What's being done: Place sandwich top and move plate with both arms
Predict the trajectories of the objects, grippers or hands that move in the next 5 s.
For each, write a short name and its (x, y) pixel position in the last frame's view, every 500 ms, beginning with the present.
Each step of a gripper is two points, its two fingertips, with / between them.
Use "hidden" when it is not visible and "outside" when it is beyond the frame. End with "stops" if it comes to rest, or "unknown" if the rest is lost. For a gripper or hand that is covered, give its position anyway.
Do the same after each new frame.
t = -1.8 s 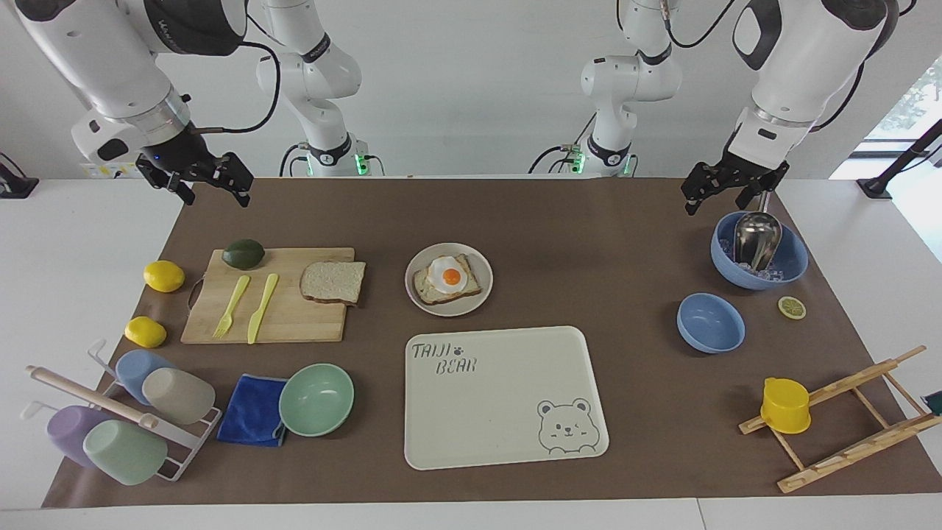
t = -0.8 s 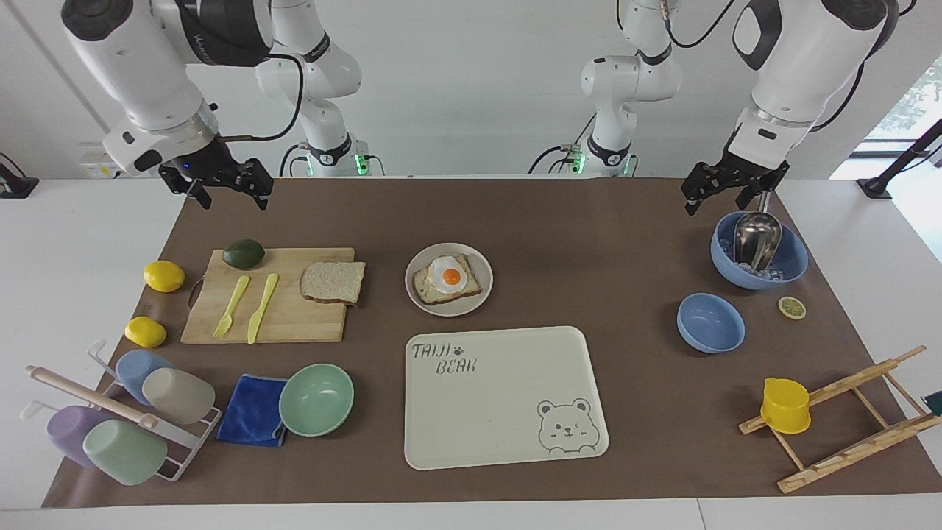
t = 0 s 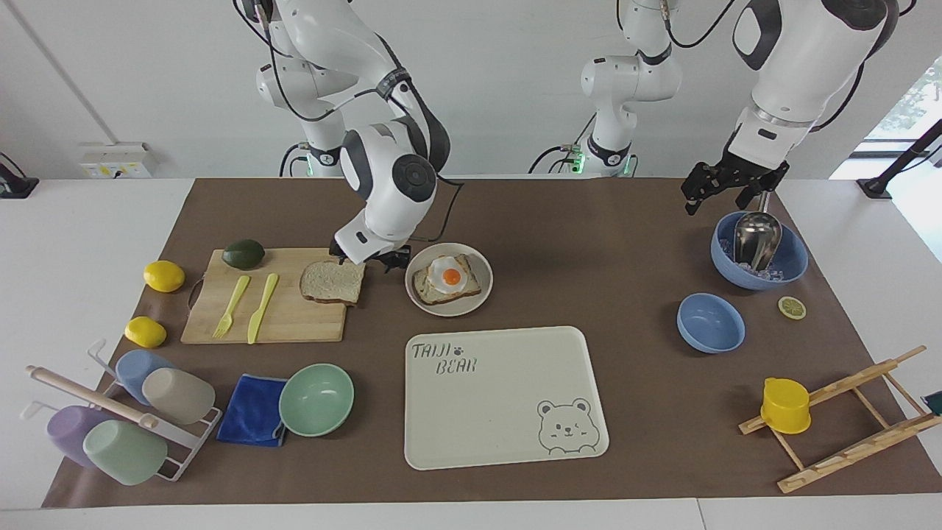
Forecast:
plain bread slice: (333, 281) (332, 281) (331, 281) (329, 281) (359, 278) (406, 273) (432, 270) (438, 270) stops
robot's left gripper: (694, 210)/(741, 204) (694, 210)/(741, 204) (694, 210)/(741, 204) (694, 210)/(741, 204) (694, 210)/(741, 204) (694, 210)/(741, 204) (694, 210)/(741, 204) (694, 210)/(741, 204) (693, 210)/(739, 204) (666, 227)/(710, 222) (576, 265)/(616, 262)
robot's right gripper: (343, 263)/(384, 271) (339, 276)/(377, 283) (329, 276)/(366, 283) (335, 276)/(360, 281) (343, 273)/(348, 274) (418, 254)/(421, 254) (439, 262)/(442, 262) (443, 258)/(463, 259) (436, 252)/(477, 255) (325, 231)/(372, 238) (245, 207)/(294, 212)

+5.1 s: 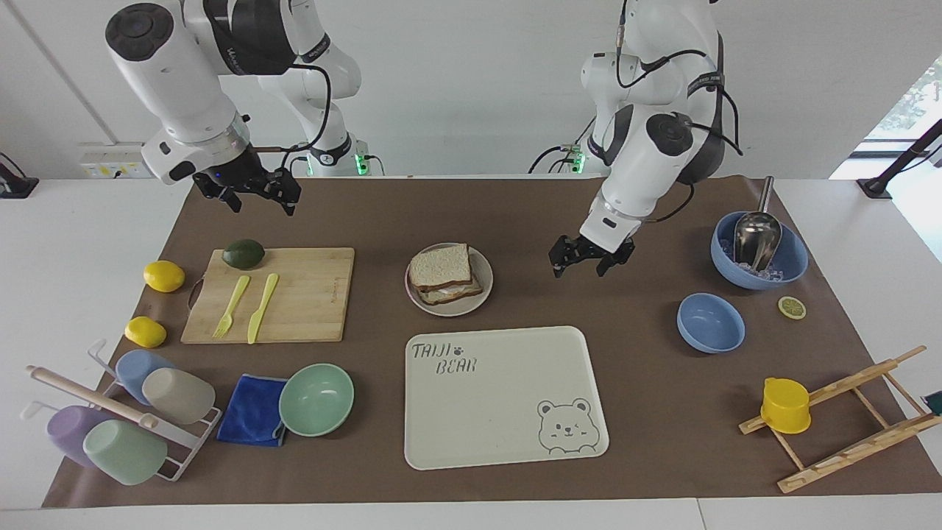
plain bread slice: (440, 266) (440, 266) (440, 266) (440, 266) (440, 266) (440, 266) (439, 264) (448, 265) (471, 284) (502, 342) (505, 377)
round white plate: (449, 280) (449, 280) (449, 280) (449, 280) (449, 280) (448, 279) (448, 276) (457, 276) (481, 295) (511, 354) (514, 388)
toast with fried egg: (447, 280) (447, 280) (447, 280) (447, 280) (447, 280) (447, 279) (447, 276) (455, 278) (480, 299) (508, 358) (511, 392)
robot's left gripper: (561, 273)/(600, 271) (510, 295)/(548, 296) (498, 287)/(534, 288) (489, 278)/(523, 280) (481, 272)/(507, 274) (487, 273)/(498, 274) (488, 270)/(489, 270) (495, 268)/(496, 268) (523, 281)/(524, 281) (561, 338)/(562, 338) (559, 369)/(560, 369)
robot's right gripper: (241, 208)/(290, 211) (207, 206)/(257, 206) (191, 205)/(242, 206) (187, 207)/(238, 208) (190, 207)/(241, 209) (191, 207)/(242, 209) (194, 207)/(244, 209) (191, 207)/(243, 208) (188, 206)/(239, 208) stops

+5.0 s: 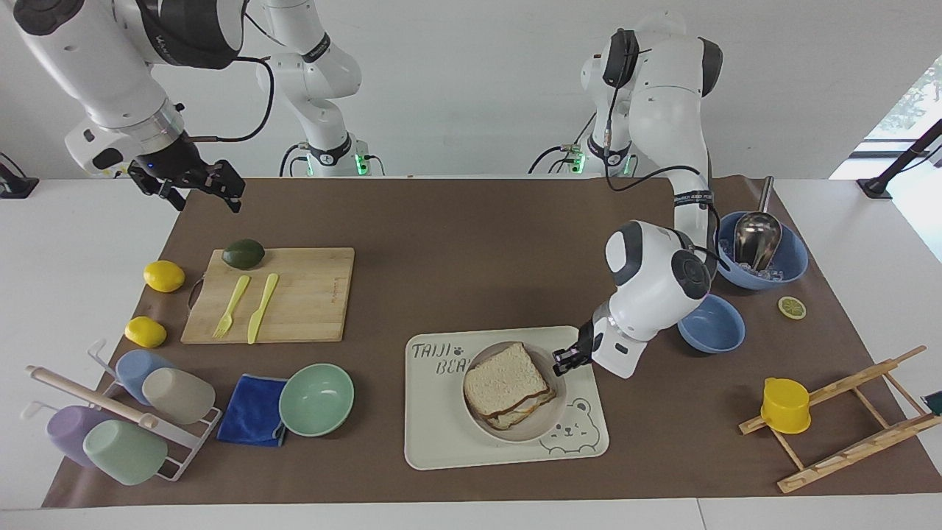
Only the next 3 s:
robot's left gripper: (559, 370)/(560, 370) (556, 370)/(563, 368) (577, 363)/(610, 352) (652, 314)/(690, 302) (696, 235)/(740, 229) (668, 197)/(713, 196) (688, 199)/(736, 197)

